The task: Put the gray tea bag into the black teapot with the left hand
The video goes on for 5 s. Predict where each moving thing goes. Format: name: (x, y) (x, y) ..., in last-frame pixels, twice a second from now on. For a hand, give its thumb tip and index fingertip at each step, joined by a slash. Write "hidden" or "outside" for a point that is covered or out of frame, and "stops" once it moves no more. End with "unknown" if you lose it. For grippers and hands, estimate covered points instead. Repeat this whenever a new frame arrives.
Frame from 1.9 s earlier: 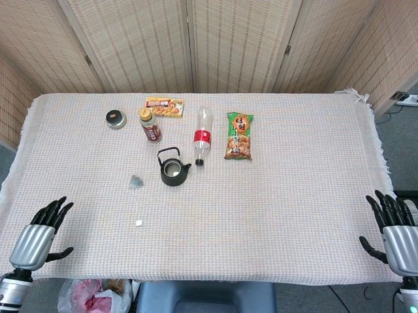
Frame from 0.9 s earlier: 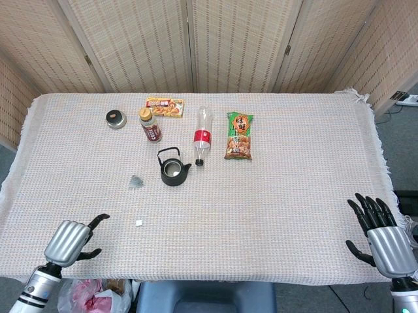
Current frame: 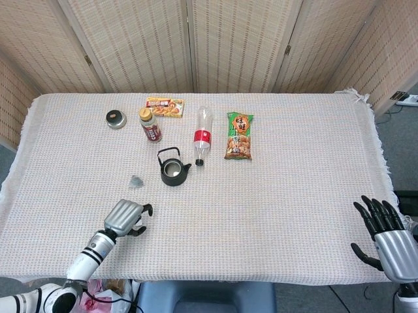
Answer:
gray tea bag: (136, 183) (136, 183) (136, 183) (136, 183) (136, 183) (136, 183) (138, 184) (176, 202) hidden (205, 180) (189, 177)
left robot hand: (145, 228)/(151, 215) (144, 228)/(149, 217) (141, 227)/(145, 217) (138, 226)/(142, 217) (138, 224)/(140, 218) (138, 222)/(140, 218) (143, 210)/(145, 205) (158, 189)/(160, 183) (176, 173)/(180, 167) (185, 162)/(188, 156) (182, 158)/(185, 153)
right robot hand: (352, 244)/(355, 203) (353, 243)/(356, 202) (353, 242)/(355, 201) (352, 241)/(355, 200) (352, 240)/(355, 199) (350, 241)/(353, 199) (353, 242)/(356, 201) (355, 240)/(359, 198) (360, 237)/(366, 194) (358, 235)/(362, 193) (361, 233)/(368, 190)

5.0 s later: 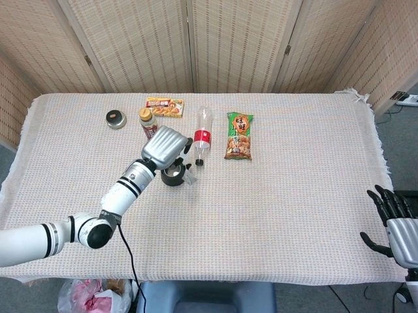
gray tea bag: (189, 177) (178, 163) (178, 161) (174, 166) (172, 169) stops
left robot hand: (182, 158)/(185, 153) (177, 155)/(180, 149) (170, 153)/(173, 148) (159, 154)/(161, 149) (149, 159)/(151, 154) (144, 194)/(153, 178) (140, 225)/(157, 187) (145, 207)/(165, 175) (151, 197)/(171, 168) stops
right robot hand: (361, 233)/(368, 190) (361, 230)/(368, 188) (362, 230)/(369, 188) (359, 230)/(366, 188) (357, 230)/(362, 189) (357, 234)/(363, 192) (358, 237)/(364, 196) stops

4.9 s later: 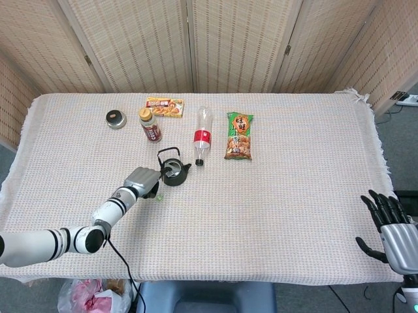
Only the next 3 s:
left robot hand: (153, 196)/(171, 170) (153, 197)/(170, 171) (152, 197)/(169, 171) (154, 197)/(172, 170) (142, 205)/(164, 171) (91, 224)/(108, 190) (43, 240)/(55, 209)

